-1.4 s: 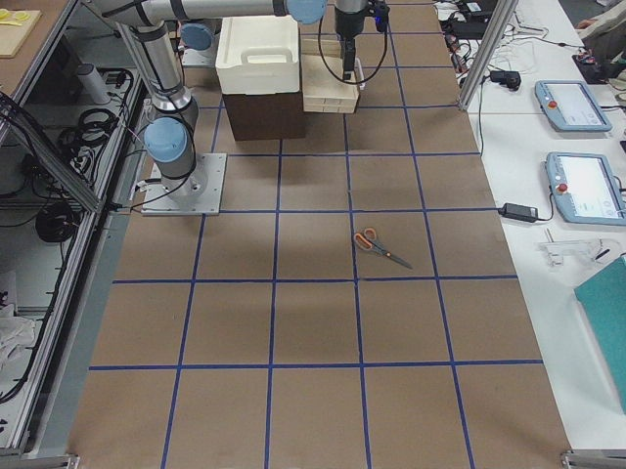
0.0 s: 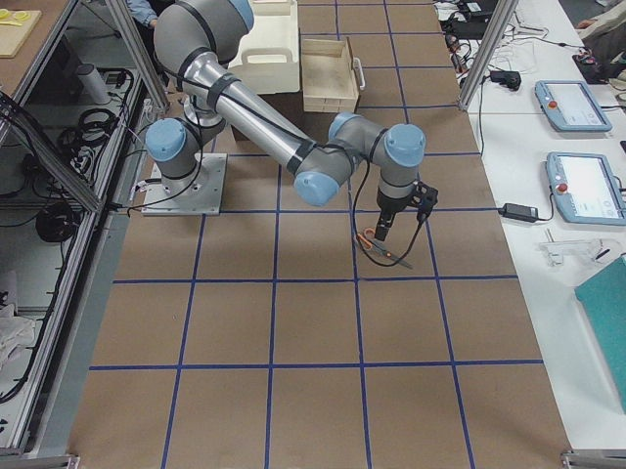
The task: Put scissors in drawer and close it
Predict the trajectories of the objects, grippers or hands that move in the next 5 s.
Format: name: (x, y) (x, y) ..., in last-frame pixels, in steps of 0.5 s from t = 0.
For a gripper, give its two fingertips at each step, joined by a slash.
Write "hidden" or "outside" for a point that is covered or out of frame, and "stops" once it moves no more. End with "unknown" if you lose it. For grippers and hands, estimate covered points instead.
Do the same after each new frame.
orange-handled scissors: (379, 248) (379, 248) (379, 248) (379, 249) (379, 249) (379, 249) (379, 247) (382, 236) (389, 209) (389, 157) (382, 116)
robot's right gripper: (391, 214)/(381, 239) (400, 239)/(389, 263) (395, 239)/(383, 262) (392, 237)/(380, 258) (385, 241)/(375, 259) (378, 249)/(373, 258) (380, 250)/(376, 258) (385, 243)/(384, 246) (392, 221)/(391, 224) (395, 156)/(393, 159) (384, 113)/(382, 115)

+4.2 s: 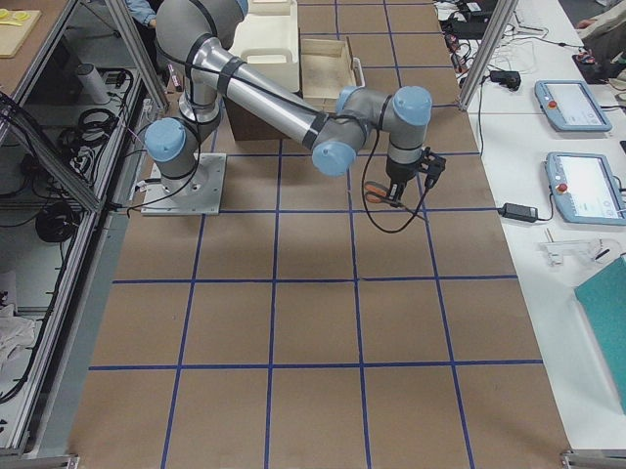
orange-handled scissors: (391, 200) (389, 138) (379, 109) (369, 83) (362, 71) (357, 67) (351, 64) (344, 65) (335, 71) (332, 75) (330, 78)
robot's right gripper: (396, 203)/(394, 206) (393, 139)/(390, 142) (380, 106)/(378, 108) (371, 81)/(368, 83) (364, 71)/(361, 72) (358, 68)/(355, 69) (351, 65)/(348, 65) (344, 63)/(340, 63) (347, 63)/(337, 64) (367, 47)/(345, 56) (383, 63)/(366, 82)

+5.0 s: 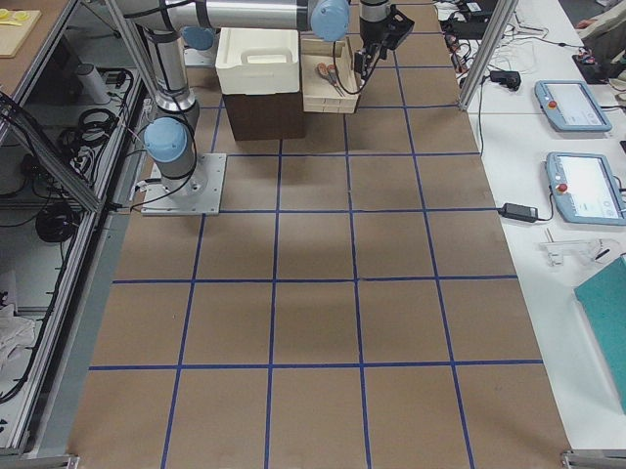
orange-handled scissors: (330, 78) (330, 78) (330, 78) (330, 78) (330, 78) (330, 78) (330, 78) (330, 78) (328, 78) (319, 77) (311, 76)
wooden drawer with white handle: (330, 75) (330, 75) (330, 75) (330, 75) (330, 75) (330, 75) (330, 75) (329, 75) (327, 75) (317, 75) (308, 74)
robot's left gripper: outside outside outside (364, 5)/(369, 19) (370, 34)/(376, 49) (371, 48)/(379, 62) (366, 63)/(374, 78) (360, 70)/(366, 86) (356, 73)/(362, 88) (353, 61)/(359, 77) (343, 58)/(349, 74)
robot's right gripper: (383, 61)/(366, 80) (371, 81)/(363, 103) (360, 71)/(357, 93) (350, 67)/(350, 85) stops

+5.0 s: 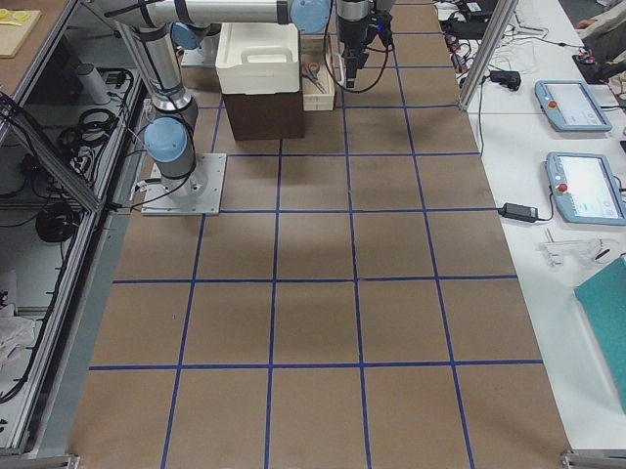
wooden drawer with white handle: (308, 74) (300, 74) (292, 73) (289, 73) (289, 73) (285, 73) (281, 73) stops
robot's left gripper: (343, 58)/(349, 74) (328, 53)/(333, 69) (311, 46)/(315, 63) (302, 42)/(307, 59) (327, 37)/(334, 52) (327, 60)/(329, 77) (308, 55)/(311, 72) (332, 52)/(335, 67) (350, 10)/(348, 25) outside outside

